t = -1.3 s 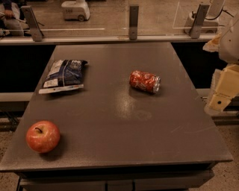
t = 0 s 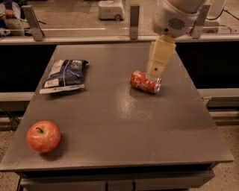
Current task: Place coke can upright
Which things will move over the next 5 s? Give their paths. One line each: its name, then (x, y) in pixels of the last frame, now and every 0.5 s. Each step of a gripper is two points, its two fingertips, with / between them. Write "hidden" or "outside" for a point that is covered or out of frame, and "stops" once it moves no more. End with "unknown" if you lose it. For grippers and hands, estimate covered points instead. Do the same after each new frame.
red coke can: (145, 82) (145, 82) (145, 82) (145, 82) (145, 82) (145, 82) (145, 82) (145, 82) (145, 81) (147, 80) (149, 77)
robot gripper: (151, 79)/(153, 46) (149, 86)/(150, 53) (147, 93)/(148, 61) (145, 96)/(146, 64) (141, 97)/(142, 66) (136, 97)/(137, 67) (134, 97)/(136, 67) (134, 94)/(136, 71) (135, 91)/(137, 73) (136, 88)/(138, 73) (138, 83)/(139, 69)

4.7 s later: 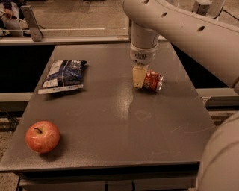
red coke can: (149, 79) (149, 77) (147, 75) (148, 74) (151, 73) (155, 75) stops
robot gripper: (138, 87)/(140, 72) (139, 82)/(139, 67) (138, 79)/(136, 64) (140, 78)/(137, 62) (144, 77)/(142, 61) (149, 77)/(147, 62) (150, 78)/(148, 62) (149, 78)/(148, 62) (149, 79)/(148, 62) (156, 89)/(151, 52) (165, 89)/(159, 46)

